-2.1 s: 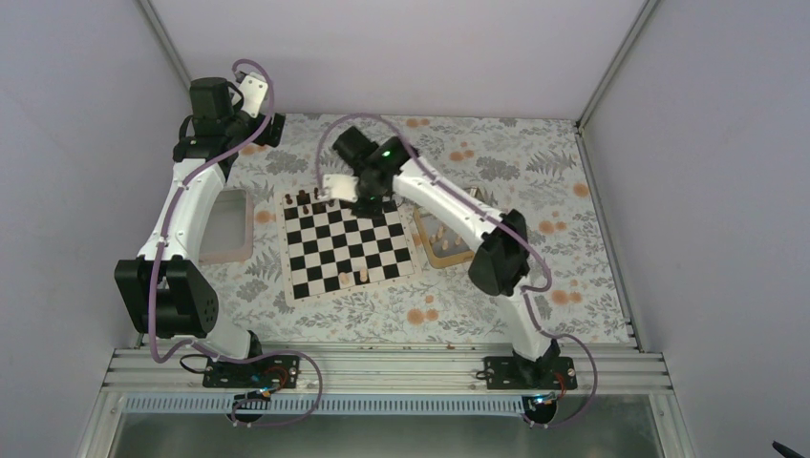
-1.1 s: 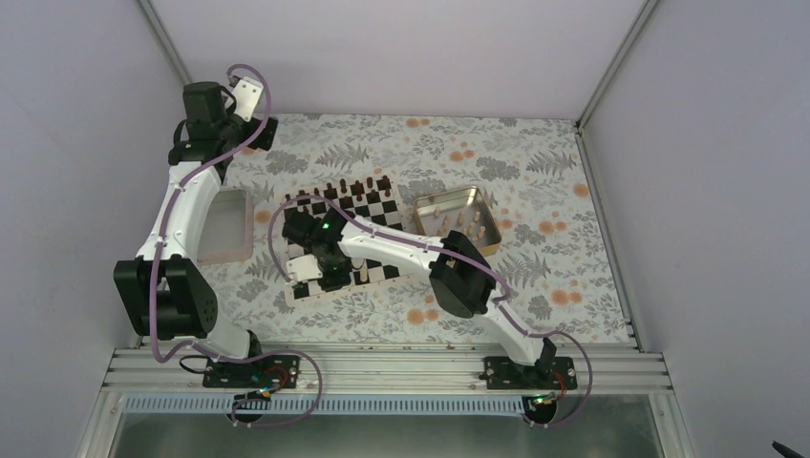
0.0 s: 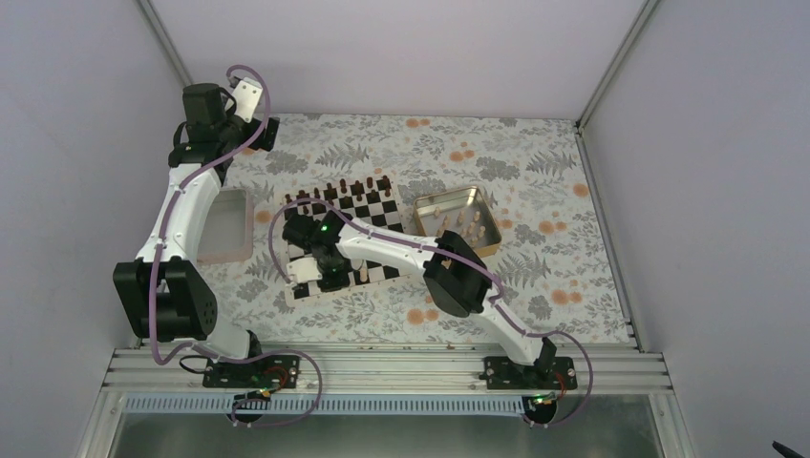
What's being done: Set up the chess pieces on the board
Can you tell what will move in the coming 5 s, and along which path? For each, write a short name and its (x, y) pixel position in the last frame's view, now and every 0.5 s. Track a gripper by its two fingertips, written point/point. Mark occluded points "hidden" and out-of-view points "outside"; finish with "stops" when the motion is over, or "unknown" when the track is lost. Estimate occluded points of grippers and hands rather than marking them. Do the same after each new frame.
robot's right gripper: (330, 287)/(329, 283) (331, 284)/(330, 280) (331, 286)/(330, 278) (330, 284)/(327, 271) (380, 196)/(383, 182) (445, 203)/(451, 191) (461, 205)/(468, 193) (460, 213)/(466, 202) (463, 214)/(466, 210) (462, 207)/(463, 205) (400, 209)/(401, 207)

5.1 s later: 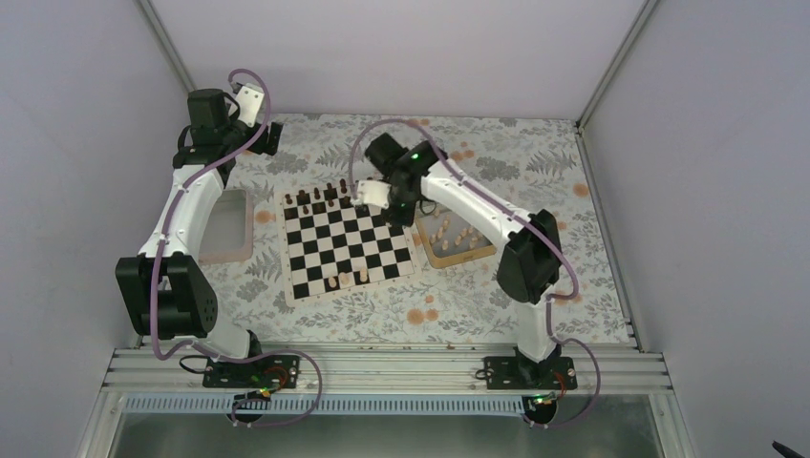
robot's right gripper: (393, 218)/(394, 216) (380, 260)/(380, 258) (374, 271)/(374, 269) (376, 272)/(376, 270) (377, 274)/(377, 268) (379, 275)/(380, 262) (441, 207)/(447, 195) (447, 214)/(453, 203) (445, 213)/(451, 203) (439, 211)/(445, 201) (435, 213)/(441, 204)

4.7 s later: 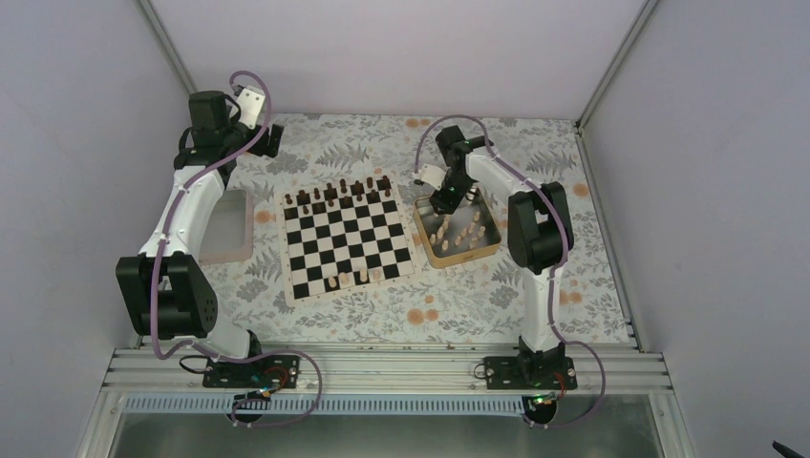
robot's left gripper: (244, 112)/(282, 128) (244, 112)/(282, 128) (244, 112)/(282, 128) (243, 112)/(281, 128) (224, 109)/(265, 124) (211, 104)/(254, 118) (213, 106)/(256, 120) (215, 106)/(257, 120) stops
robot's right gripper: (437, 213)/(443, 203) (435, 215)/(439, 209) (437, 212)/(438, 210) (404, 183)/(405, 181) (323, 248)/(323, 245) (303, 271)/(302, 268) (298, 275)/(297, 271) (299, 278)/(299, 275) (301, 281)/(299, 275) (299, 280)/(298, 271) (323, 227)/(323, 216)

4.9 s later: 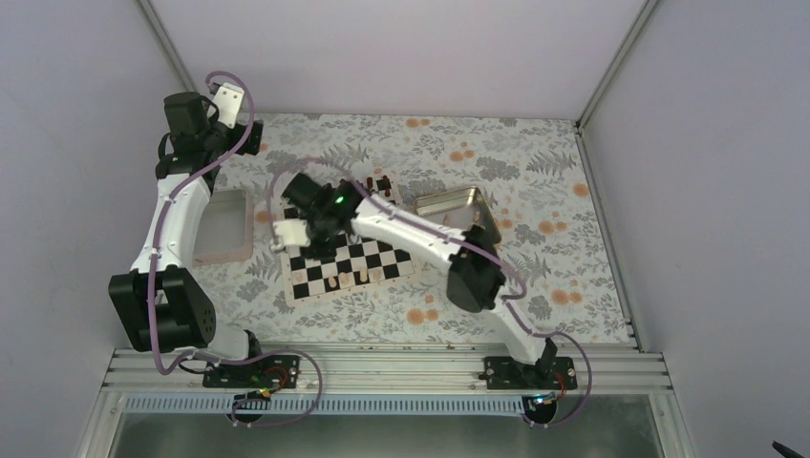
robot's right gripper: (306, 255)/(304, 244) (428, 191)/(433, 181) (446, 206)/(451, 198) (447, 214)/(452, 205) (445, 216)/(451, 208) (445, 217)/(451, 208) (447, 217)/(453, 209) (451, 215)/(452, 213) (431, 184)/(432, 182) (338, 247)/(338, 244) (321, 264)/(321, 261)

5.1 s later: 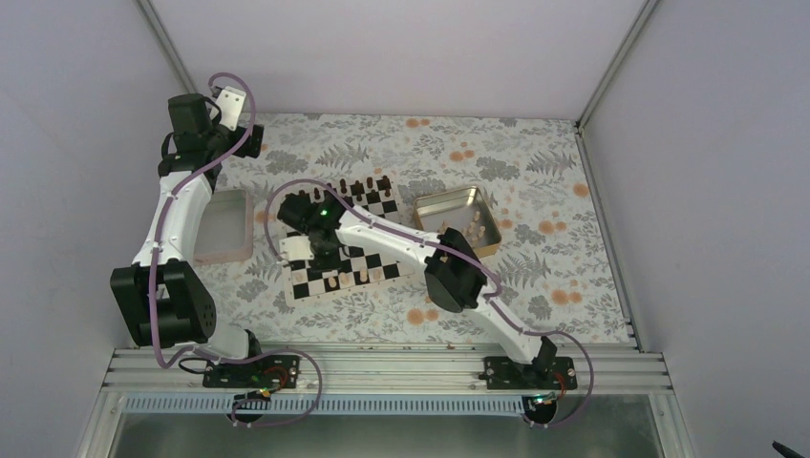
robot's right gripper: (320, 264)/(320, 261) (315, 270)/(315, 268) (315, 272)/(314, 269) (315, 273)/(314, 269) (316, 275)/(315, 268) (328, 240)/(328, 230) (438, 201)/(443, 192) (445, 217)/(450, 208) (443, 221)/(448, 213) (446, 225)/(448, 220) (445, 200)/(446, 198)

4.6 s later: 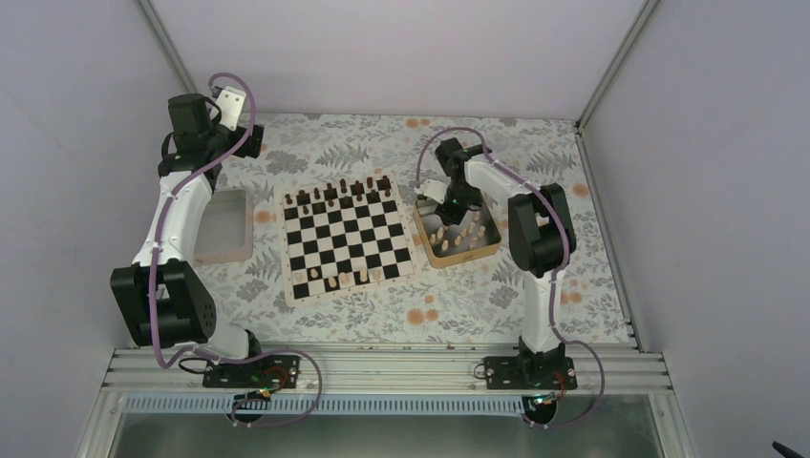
robot's right gripper: (447, 224)/(448, 222) (435, 190)/(436, 187) (344, 235)/(344, 232) (333, 258)/(332, 255) (330, 267)/(330, 264) (331, 269)/(330, 265) (330, 270)/(330, 263) (356, 216)/(357, 205) (450, 216)/(455, 207) (440, 227)/(445, 217) (441, 237)/(446, 223)

